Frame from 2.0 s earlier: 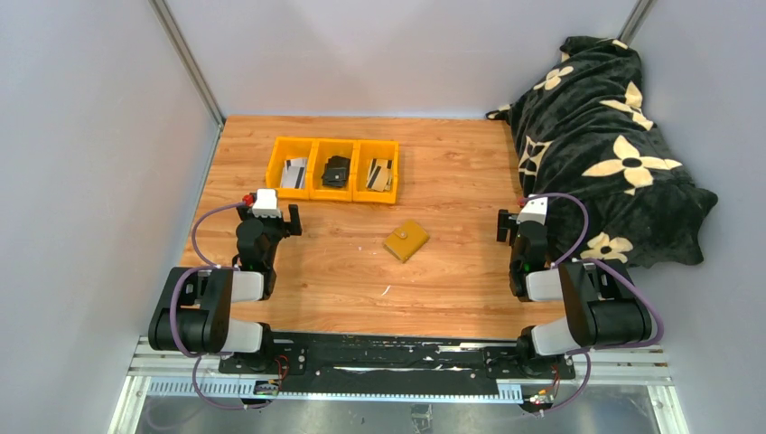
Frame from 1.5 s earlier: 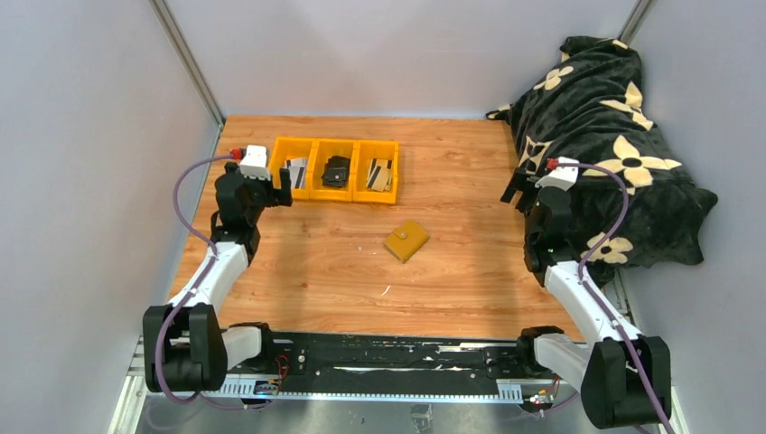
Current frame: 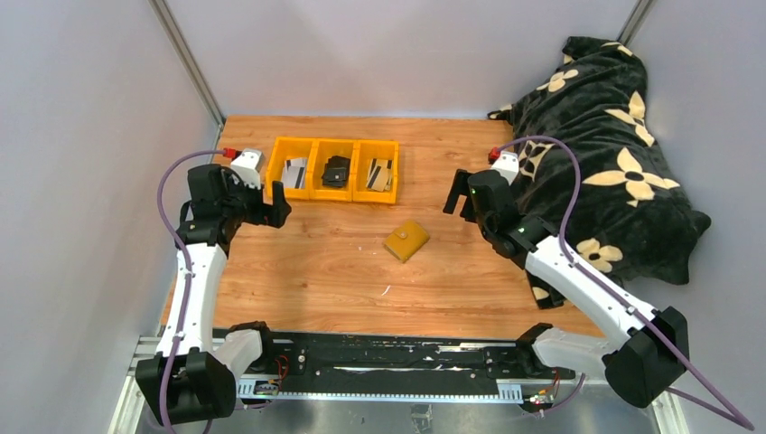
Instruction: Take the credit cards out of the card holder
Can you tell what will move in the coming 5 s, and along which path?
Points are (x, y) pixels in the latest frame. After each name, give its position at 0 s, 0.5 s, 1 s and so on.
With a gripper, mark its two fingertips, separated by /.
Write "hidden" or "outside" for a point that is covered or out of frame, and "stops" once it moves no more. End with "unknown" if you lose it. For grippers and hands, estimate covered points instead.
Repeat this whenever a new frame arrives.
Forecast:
yellow card holder: (406, 241) (406, 241) (406, 241) hidden (406, 241) (406, 241) (406, 241) (406, 241) (407, 243) (407, 245) (389, 225)
robot's left gripper: (258, 197)/(290, 206) (260, 192)/(292, 201) (260, 195)/(292, 204) (261, 194)/(293, 203) (260, 194)/(292, 203) (260, 193)/(292, 203) (262, 193)/(294, 203) (262, 193)/(294, 203) (262, 194)/(294, 204) (260, 194)/(293, 204) (273, 193)/(302, 204)
robot's right gripper: (450, 196)/(485, 204) (372, 229)/(405, 225) (379, 251)/(407, 243) (406, 268)/(437, 260) (380, 239)/(411, 246) (396, 237)/(425, 246) (396, 235)/(426, 244) (394, 234)/(423, 241) (398, 238)/(427, 245) (406, 239)/(422, 243) (387, 228)/(400, 228)

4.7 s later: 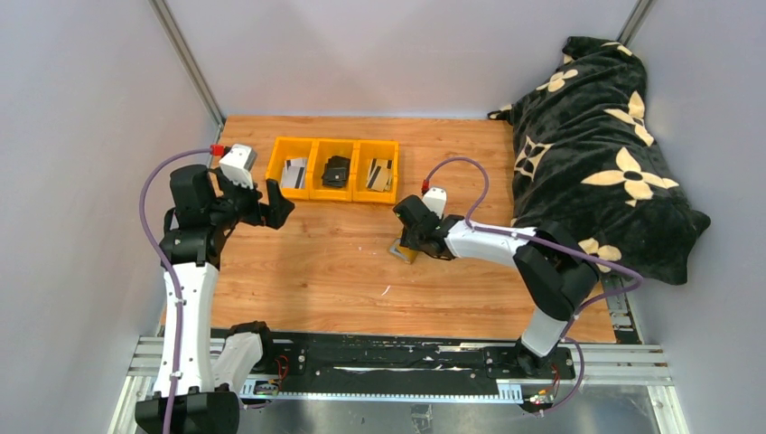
yellow card holder: (407, 246) (380, 215) (361, 203) (350, 196) (343, 197) (343, 197) (343, 200) (342, 210) stops
robot's left gripper: (261, 193)/(294, 203) (284, 195)/(311, 208) (334, 209)/(351, 221) (343, 210)/(343, 211) (332, 212)/(332, 213) (333, 216)/(333, 216) (334, 218)/(334, 218) (332, 226)/(332, 226) stops
robot's right gripper: (406, 240)/(420, 243) (381, 214)/(393, 213) (360, 193)/(371, 192) (350, 195)/(360, 194) (342, 199)/(363, 197) (332, 214)/(350, 212) (333, 212)/(343, 211) (330, 206)/(330, 206) (347, 222)/(360, 220) (343, 221)/(353, 220) (341, 219)/(347, 219)

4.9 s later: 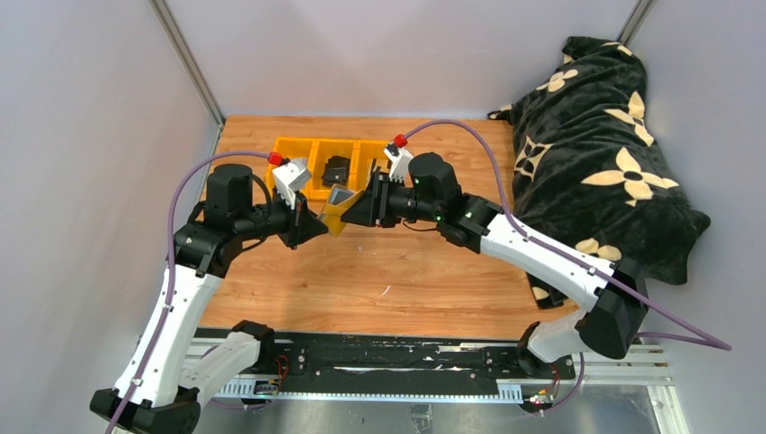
yellow card holder: (340, 209) (338, 207) (336, 206) (331, 203) (328, 212) (335, 234) (340, 246) (341, 250) (339, 257) (334, 261) (334, 261)
robot's left gripper: (328, 227)/(328, 227) (326, 224)/(327, 225) (325, 225)/(325, 225) (317, 219)/(317, 220) (317, 225)/(317, 225) (320, 247)/(320, 248) (323, 262)/(323, 263) (324, 266)/(324, 267) (323, 269)/(323, 269) (314, 248)/(326, 286) (306, 245)/(319, 288)
robot's right gripper: (341, 218)/(349, 218) (335, 218)/(342, 218) (338, 218)/(338, 218) (332, 217)/(332, 217) (314, 213)/(314, 213) (353, 210)/(368, 195) (358, 232)/(364, 214) (339, 237)/(338, 227) (338, 244)/(337, 235) (335, 244)/(335, 244) (333, 252)/(333, 252)

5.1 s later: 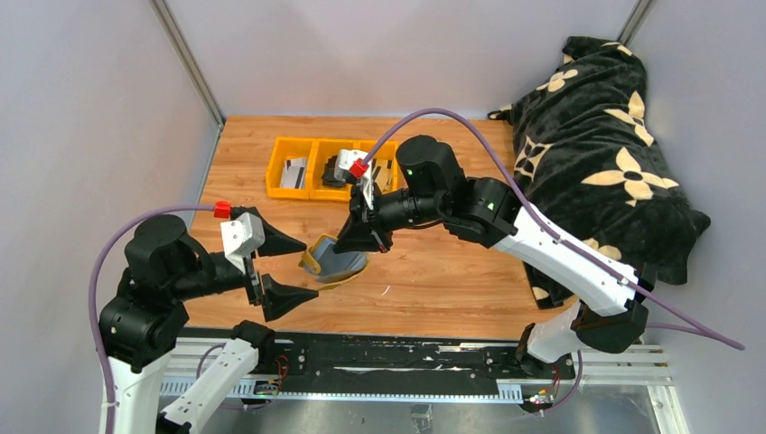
yellow card holder: (334, 261) (323, 273) (324, 275) (318, 254) (325, 254) (341, 263) (346, 270) (347, 278) (346, 283) (345, 284) (347, 274)
robot's left gripper: (306, 246)/(319, 290) (304, 240)/(318, 266) (321, 273)/(322, 279) (300, 245)/(302, 248) (309, 253)/(310, 256) (322, 255)/(323, 263) (327, 255)/(327, 269) (327, 268)/(326, 280) (322, 276)/(322, 280) (323, 277)/(323, 280) (322, 270)/(322, 271)
robot's right gripper: (334, 247)/(334, 247) (319, 256)/(319, 256) (321, 263)/(321, 263) (332, 255)/(350, 225) (342, 246)/(346, 236) (348, 270)/(348, 270) (357, 281)/(357, 281) (357, 284)/(357, 284) (355, 289)/(355, 289) (351, 293)/(351, 291) (337, 285)/(335, 260)

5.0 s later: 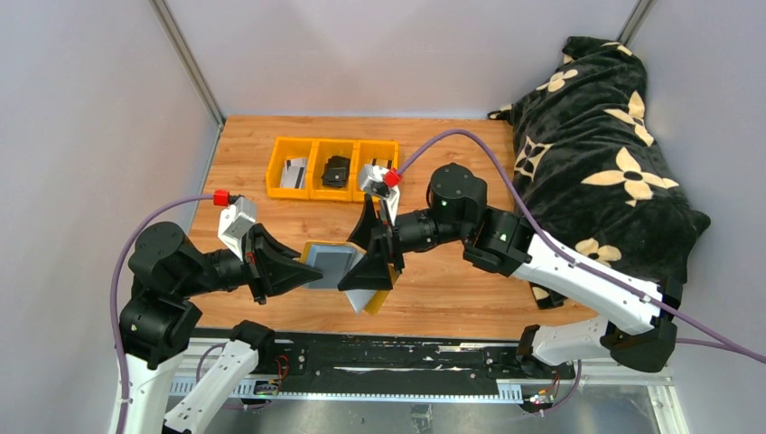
yellow card holder: (347, 273) (348, 277) (349, 281) (350, 283) (351, 283) (348, 287) (343, 296) (339, 284) (339, 271) (330, 258) (320, 255)
robot's left gripper: (322, 270)/(322, 271) (323, 275)/(323, 282) (322, 285)/(321, 289) (322, 284)/(320, 289) (320, 277)/(319, 283) (317, 271)/(318, 286) (320, 284)/(319, 300) (321, 283)/(321, 284) (318, 274)/(318, 274) (311, 257)/(315, 272) (301, 247)/(306, 256)
robot's right gripper: (338, 286)/(335, 260) (333, 273)/(332, 272) (336, 282)/(335, 281) (338, 283)/(338, 282) (339, 284)/(338, 283) (333, 286)/(332, 284) (326, 298)/(325, 297) (339, 308)/(325, 277) (348, 279)/(348, 277) (341, 257)/(341, 257) (330, 261)/(330, 261)

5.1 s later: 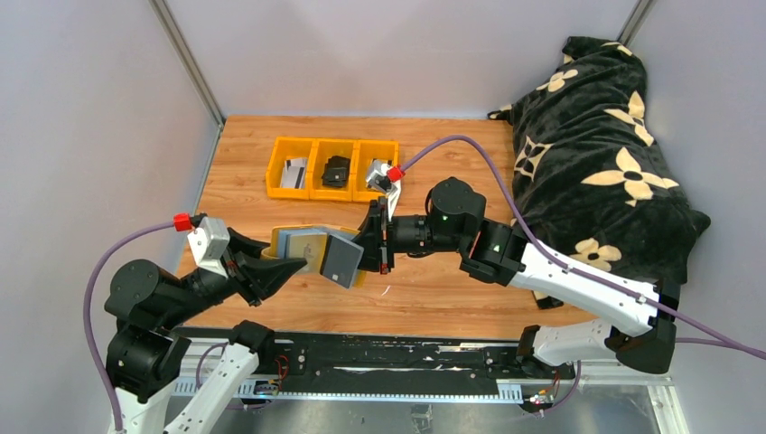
yellow card holder: (318, 254) (321, 260) (331, 257) (339, 258) (346, 271) (347, 274) (347, 275) (347, 274) (343, 255) (338, 240) (337, 239)
robot's left gripper: (300, 247)/(306, 256) (312, 263)/(313, 266) (315, 252)/(316, 254) (330, 264)/(330, 266) (331, 270)/(331, 273) (333, 258)/(335, 275) (336, 270)/(334, 282) (332, 278)/(331, 283) (331, 262)/(331, 263) (328, 243)/(329, 243) (331, 246)/(331, 247)
robot's right gripper: (329, 261)/(329, 261) (332, 271)/(332, 269) (379, 244)/(384, 217) (351, 252)/(354, 229) (353, 267)/(351, 261) (354, 274)/(354, 274) (356, 276)/(356, 276) (357, 271)/(357, 271) (378, 245)/(379, 225) (347, 264)/(348, 248) (339, 263)/(339, 253)

